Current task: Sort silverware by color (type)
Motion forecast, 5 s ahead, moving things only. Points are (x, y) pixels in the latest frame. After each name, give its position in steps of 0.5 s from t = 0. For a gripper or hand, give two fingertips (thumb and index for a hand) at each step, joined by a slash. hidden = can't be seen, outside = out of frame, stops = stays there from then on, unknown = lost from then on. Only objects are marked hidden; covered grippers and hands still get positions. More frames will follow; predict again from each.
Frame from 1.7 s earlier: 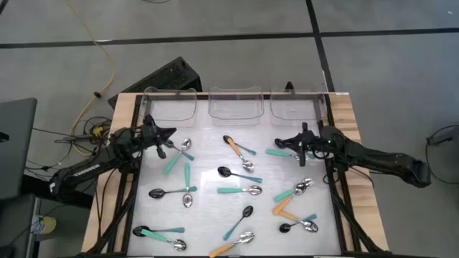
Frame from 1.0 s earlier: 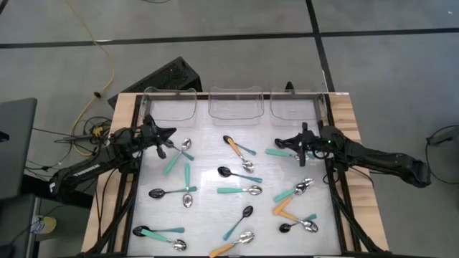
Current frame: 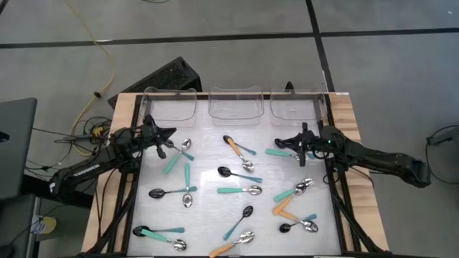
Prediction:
silver spoon with mint green handle: (286, 154) (286, 154) (286, 154) (286, 154) (286, 154) (286, 154) (286, 154) (286, 155) (280, 152) (284, 134) (291, 112)
robot's left gripper: (177, 130)/(177, 130) (177, 130)/(177, 130) (176, 127)/(176, 127) (174, 124)/(174, 124) (171, 118)/(171, 118) (190, 120)/(190, 121) (193, 116)/(195, 125) stops
robot's right gripper: (282, 144)/(282, 142) (282, 144)/(282, 142) (282, 144)/(282, 142) (282, 143)/(282, 140) (284, 126)/(283, 125) (282, 155)/(283, 153) (284, 159)/(287, 153) (286, 159)/(287, 155) (279, 156)/(280, 154) (278, 129)/(278, 127) (292, 102)/(292, 100)

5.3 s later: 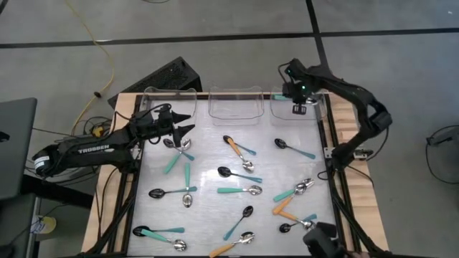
silver spoon with mint green handle: (296, 99) (295, 108) (296, 113) (296, 113) (296, 113) (296, 113) hidden hidden hidden (296, 113) (296, 113)
silver spoon with orange handle: (241, 156) (241, 156) (241, 156) (241, 156) (241, 156) (241, 156) (241, 156) (241, 156) (238, 152) (225, 133) (200, 118)
robot's left gripper: (192, 117)/(195, 125) (192, 117)/(195, 125) (191, 121)/(195, 129) (187, 136)/(190, 144) (177, 151)/(182, 158) (203, 141)/(204, 151) (241, 145)/(236, 155) (244, 152)/(237, 160) (237, 158)/(237, 159) (231, 140)/(230, 141) (190, 108)/(190, 109)
robot's right gripper: (296, 102)/(296, 100) (297, 113)/(297, 110) (299, 113)/(301, 106) (291, 120)/(297, 116) (283, 125)/(288, 120) (277, 125)/(281, 119) (276, 133)/(279, 127) (275, 133)/(279, 127) (275, 133)/(278, 126) (271, 126)/(274, 120) (263, 120)/(267, 114)

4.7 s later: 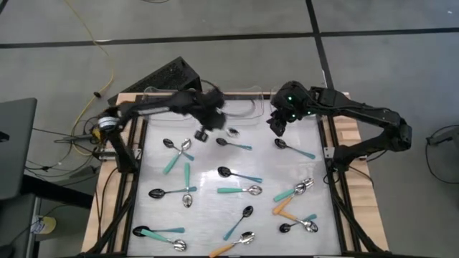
silver spoon with orange handle: (220, 126) (186, 112) (172, 109) (171, 113) stops
black spoon with blue handle: (233, 145) (233, 145) (233, 145) (233, 145) (233, 145) (233, 145) (233, 145) (235, 151) (237, 129) (239, 101) (235, 111)
robot's left gripper: (217, 124)/(217, 126) (177, 105)/(177, 106) (171, 110)/(172, 111) (172, 110)/(174, 114) (174, 114)/(176, 118) (186, 121)/(186, 125) (192, 127)/(192, 133) (194, 128)/(194, 133) (197, 123)/(197, 128) stops
robot's right gripper: (266, 122)/(270, 115) (260, 117)/(264, 111) (260, 116)/(264, 111) (259, 119)/(263, 113) (250, 131)/(254, 125) (232, 147)/(235, 141) (231, 147)/(233, 142) (235, 151)/(235, 151) (234, 131)/(234, 131) (237, 104)/(237, 104) (234, 111)/(234, 111)

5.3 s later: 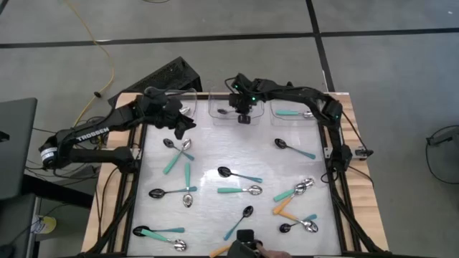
black spoon with blue handle: (294, 149) (294, 149) (294, 149) (294, 149) (294, 149) (291, 148) (277, 145) (247, 118) (234, 105) (236, 110) (237, 114)
human hand: (259, 256)/(257, 245) (267, 257)/(266, 250) outside outside outside outside outside outside outside (258, 257)/(257, 249) (257, 257)/(257, 247)
robot's right gripper: (235, 113)/(235, 110) (241, 112)/(242, 106) (270, 131)/(272, 126) (284, 146)/(288, 141) (290, 148)/(293, 143) (293, 154)/(296, 149) (280, 148)/(280, 148) (242, 108)/(242, 107) (237, 108)/(237, 108) (238, 113)/(238, 113) (238, 114)/(238, 112)

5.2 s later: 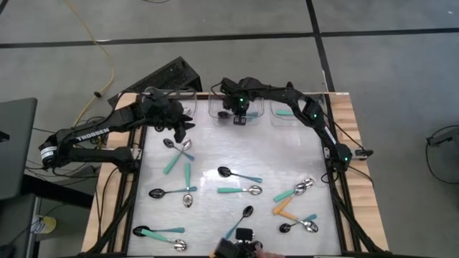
silver spoon with mint green handle: (178, 156) (178, 156) (178, 156) (178, 156) (184, 152) (201, 145) (230, 136) (231, 136) (231, 133) (245, 121) (266, 103)
robot's left gripper: (193, 121)/(195, 126) (187, 140)/(189, 145) (175, 147)/(179, 150) (177, 153)/(181, 156) (180, 158)/(181, 159) (204, 145)/(204, 146) (232, 136)/(232, 137) (232, 137)/(232, 138) (233, 131)/(233, 132) (232, 123)/(232, 124) (258, 103)/(258, 104)
robot's right gripper: (239, 115)/(239, 113) (247, 113)/(249, 111) (266, 142)/(266, 138) (283, 154)/(282, 149) (282, 150)/(282, 146) (272, 140)/(272, 136) (243, 135)/(243, 131) (229, 134)/(229, 130) (229, 128)/(229, 126) (255, 141)/(256, 139) (279, 154)/(280, 152)

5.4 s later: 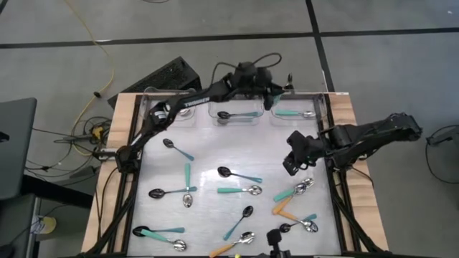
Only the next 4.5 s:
silver spoon with mint green handle: (283, 90) (283, 100) (284, 104) (293, 108) stops
robot's left gripper: (285, 90)/(286, 91) (288, 98)/(288, 99) (283, 107)/(284, 108) (283, 102)/(284, 110) (254, 88)/(256, 97) (208, 110)/(208, 121) (198, 129)/(198, 139) stops
robot's right gripper: (285, 160)/(287, 158) (284, 160)/(285, 158) (283, 160)/(285, 159) (283, 160)/(284, 158) (281, 163)/(282, 160) (291, 199)/(290, 197) (289, 209)/(288, 206) (290, 209)/(287, 202) (287, 203)/(283, 196) (283, 193)/(282, 191)

